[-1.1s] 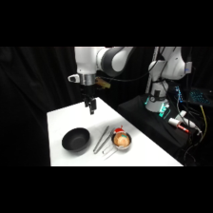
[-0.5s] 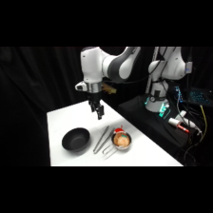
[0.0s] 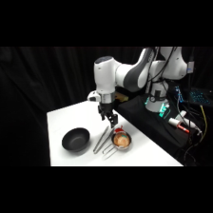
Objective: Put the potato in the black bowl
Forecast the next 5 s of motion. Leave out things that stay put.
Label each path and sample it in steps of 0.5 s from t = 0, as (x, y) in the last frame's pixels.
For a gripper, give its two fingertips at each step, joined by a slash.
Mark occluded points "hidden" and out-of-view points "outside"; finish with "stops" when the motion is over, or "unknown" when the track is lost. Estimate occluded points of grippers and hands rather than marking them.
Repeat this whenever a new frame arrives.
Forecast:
brown plush potato toy with red top: (121, 138) (121, 138) (121, 138) (120, 139) (118, 139) (116, 138) (114, 133) (105, 126) (87, 122) (75, 126) (73, 132)
gripper: (103, 119)/(112, 127) (115, 124)/(126, 132) (121, 129)/(133, 136) (118, 133)/(130, 141) (115, 135)/(124, 141) (116, 136)/(119, 138) (116, 130)/(117, 131) (106, 123)/(107, 124) (87, 118)/(88, 119) (73, 124)/(74, 125) (72, 131)/(73, 132)

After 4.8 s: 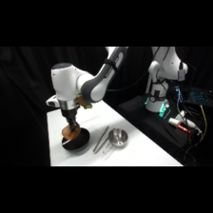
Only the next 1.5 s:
brown plush potato toy with red top: (72, 131) (74, 134) (77, 136) (79, 137)
gripper: (72, 129)/(73, 130) (71, 129)/(75, 134) (67, 121)/(73, 130) (64, 109)/(69, 118)

